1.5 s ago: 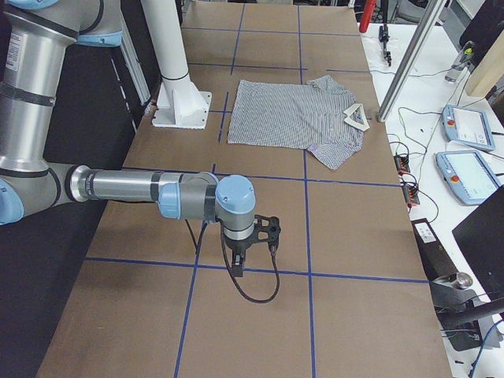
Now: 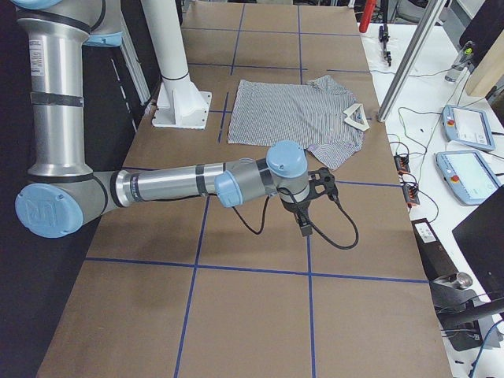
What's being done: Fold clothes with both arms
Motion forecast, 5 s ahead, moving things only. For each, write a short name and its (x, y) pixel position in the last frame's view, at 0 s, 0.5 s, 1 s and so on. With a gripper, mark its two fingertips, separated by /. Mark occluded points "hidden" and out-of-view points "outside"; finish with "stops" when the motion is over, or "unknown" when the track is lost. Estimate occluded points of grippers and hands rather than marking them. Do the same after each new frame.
robot's right gripper: (297, 205)/(306, 231) (322, 186)/(334, 208) (334, 149)/(341, 167) (333, 149)/(336, 162) (335, 160)/(337, 169) (333, 166)/(334, 174) (333, 168)/(334, 172) (336, 159)/(336, 159) (336, 134)/(336, 134) (330, 124)/(330, 124) (326, 121)/(326, 123)

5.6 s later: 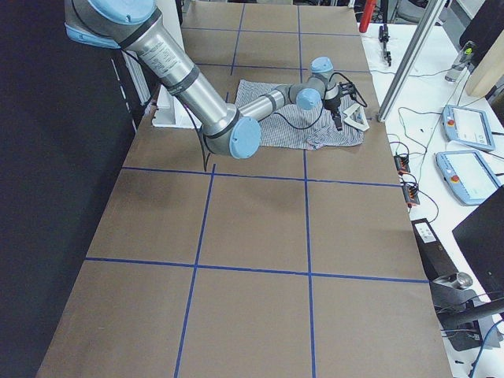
robot's left gripper: outside/(310, 3) (316, 23)/(310, 29) (317, 55)/(317, 60) (326, 73)/(326, 77) (329, 73)/(329, 78) (328, 74)/(328, 78) (328, 75)/(328, 79) (328, 76)/(328, 80) (329, 79)/(329, 79) (332, 78)/(332, 78) (332, 90)/(332, 90)
robot's right gripper: (336, 118)/(340, 131) (347, 143)/(357, 160) (341, 163)/(352, 181) stops

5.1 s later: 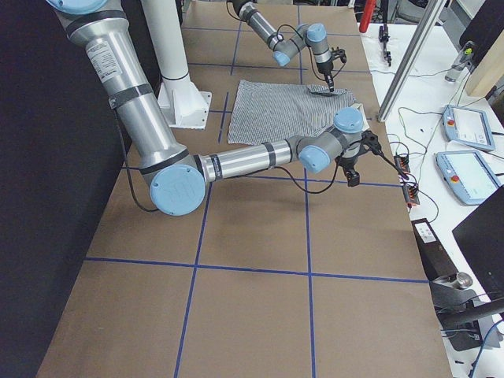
robot's left gripper: (331, 92)/(331, 92) (330, 97)/(330, 97) (321, 85)/(320, 93) (304, 70)/(302, 77) (274, 65)/(271, 70) (249, 74)/(249, 78) (246, 80)/(246, 83) (243, 82)/(243, 85) stops
robot's right gripper: (340, 166)/(350, 185) (340, 165)/(350, 184) (336, 148)/(343, 168) (299, 129)/(301, 148) (253, 123)/(249, 140) (236, 124)/(231, 139) stops

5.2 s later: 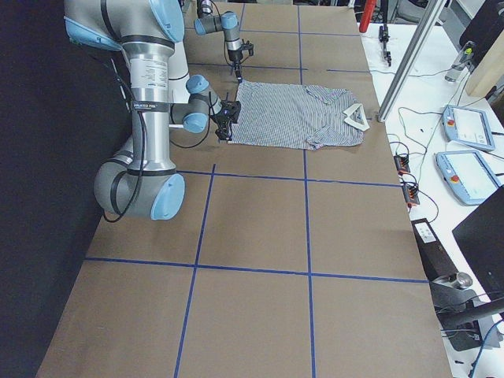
robot's right gripper: (236, 124)/(231, 140) (236, 125)/(231, 140) (236, 125)/(231, 140) (234, 130)/(229, 140) (231, 136)/(227, 143) stops

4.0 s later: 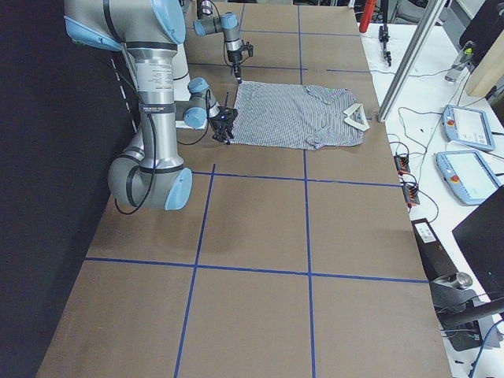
striped polo shirt: (295, 116) (296, 115) (296, 113) (292, 112) (274, 108) (273, 110) (282, 116) (285, 116) stops
robot's left gripper: (240, 85)/(240, 85) (240, 85)/(240, 85) (240, 85)/(240, 85) (234, 69)/(234, 69) (225, 34)/(225, 34) (242, 41)/(242, 41) (269, 47)/(269, 47) (299, 63)/(299, 63) (311, 74)/(311, 74) (313, 80)/(313, 80) (311, 82)/(311, 82)
robot's right gripper: (233, 139)/(229, 144) (233, 138)/(230, 143) (233, 138)/(233, 139) (229, 117)/(229, 117) (215, 96)/(214, 96) (236, 93)/(236, 93) (271, 100)/(271, 100) (299, 117)/(299, 117) (311, 131)/(311, 131) (314, 140)/(314, 141) (318, 144)/(318, 144)

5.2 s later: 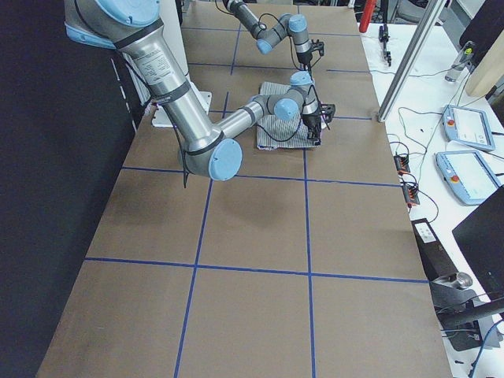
striped polo shirt: (288, 117) (288, 117) (288, 117) (288, 117) (288, 117) (288, 117) (289, 111) (291, 105) (297, 97) (312, 87) (314, 88)
robot's left gripper: (310, 83)/(310, 83) (307, 74)/(305, 80) (288, 71)/(286, 77) (272, 81)/(271, 85) (267, 85)/(266, 88) (264, 87)/(264, 90) (262, 82)/(262, 83) (281, 72)/(281, 72) (317, 69)/(317, 69) (336, 61)/(336, 61) (336, 56)/(335, 63)
robot's right gripper: (319, 145)/(319, 145) (324, 138)/(323, 149) (320, 135)/(322, 150) (319, 135)/(321, 149) (319, 135)/(320, 150) (319, 135)/(320, 150) (318, 135)/(320, 150) (318, 135)/(320, 150) (317, 135)/(319, 150) (317, 135)/(319, 149) (319, 122)/(318, 136)

